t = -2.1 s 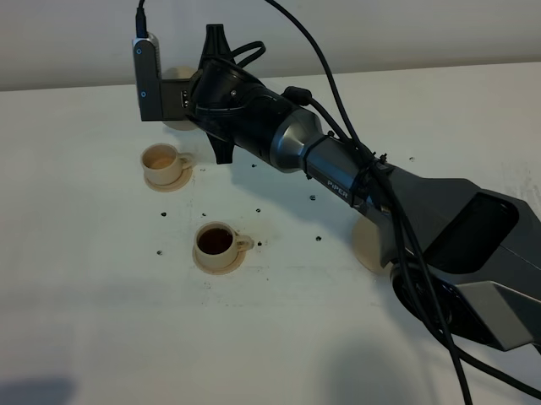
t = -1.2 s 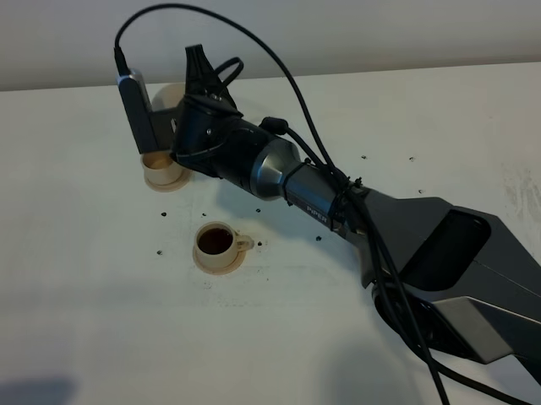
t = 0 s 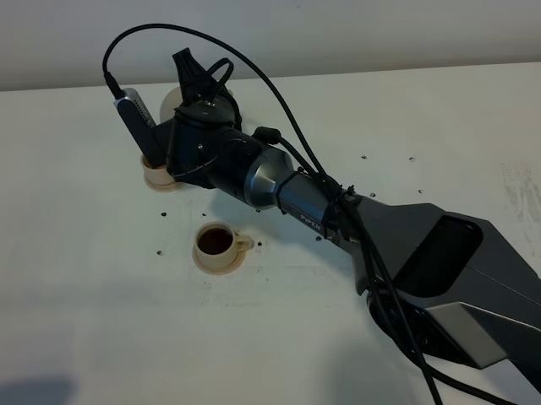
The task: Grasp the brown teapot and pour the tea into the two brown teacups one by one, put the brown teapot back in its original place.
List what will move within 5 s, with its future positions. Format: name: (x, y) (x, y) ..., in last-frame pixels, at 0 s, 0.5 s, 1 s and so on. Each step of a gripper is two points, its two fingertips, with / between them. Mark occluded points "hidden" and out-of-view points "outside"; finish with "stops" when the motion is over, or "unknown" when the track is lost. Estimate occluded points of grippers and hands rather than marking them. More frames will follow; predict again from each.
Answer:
brown teapot: (194, 115) (189, 114) (189, 114) (189, 119) (189, 118) (190, 115) (190, 112) (190, 109) (188, 104) (187, 101) (186, 99)
black robot gripper: (225, 104)/(219, 95) (219, 101)/(212, 93) (220, 100)/(213, 92) (217, 105)/(209, 98) (216, 102)/(208, 95) (216, 97)/(208, 90) (216, 93)/(208, 86) (215, 89)/(207, 82) (214, 83)/(206, 77) (213, 79)/(204, 74) (212, 77)/(202, 72)

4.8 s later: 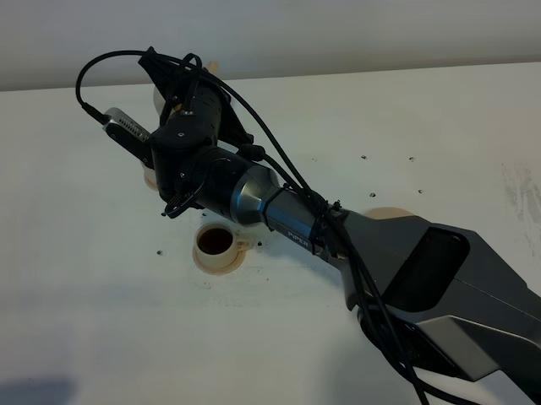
brown teapot: (187, 100) (185, 98) (186, 106) (186, 112) (210, 85) (218, 99) (226, 127) (235, 147) (237, 159) (220, 107) (222, 82)
black robot gripper: (212, 78)/(203, 73) (211, 76)/(201, 71) (212, 86)/(204, 80) (217, 100)/(211, 92) (242, 91)/(242, 81) (250, 112)/(254, 102) (258, 140)/(262, 130) (267, 159)/(271, 149) (267, 170)/(272, 160) (252, 122)/(256, 111) (254, 101)/(259, 92)

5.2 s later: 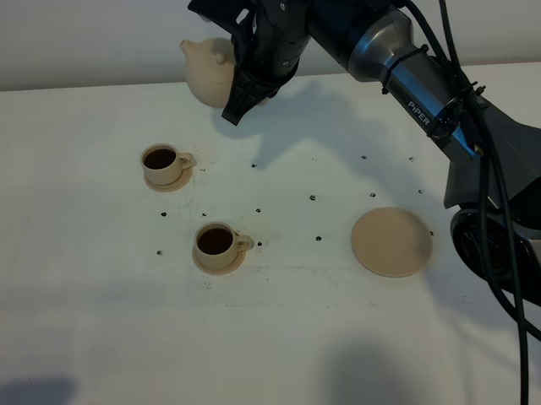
brown teapot: (223, 73) (254, 117) (326, 117) (407, 141) (433, 163) (426, 180) (415, 209) (410, 227) (398, 233) (393, 235) (392, 234)
black robot gripper: (254, 94)/(260, 85) (282, 137)/(287, 127) (353, 139)/(359, 130) (432, 169)/(440, 161) (453, 195)/(462, 188) (444, 214)/(453, 207) (435, 240)/(444, 233) (428, 256)/(438, 249) (417, 261)/(427, 254) (411, 262)/(421, 255) (410, 261)/(421, 254)

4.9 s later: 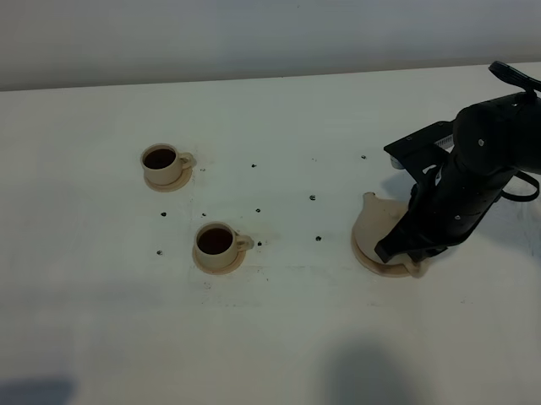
black robot gripper: (410, 261)/(420, 254) (413, 262)/(427, 254) (452, 231)/(473, 221) (491, 201)/(519, 189) outside outside outside outside outside outside outside

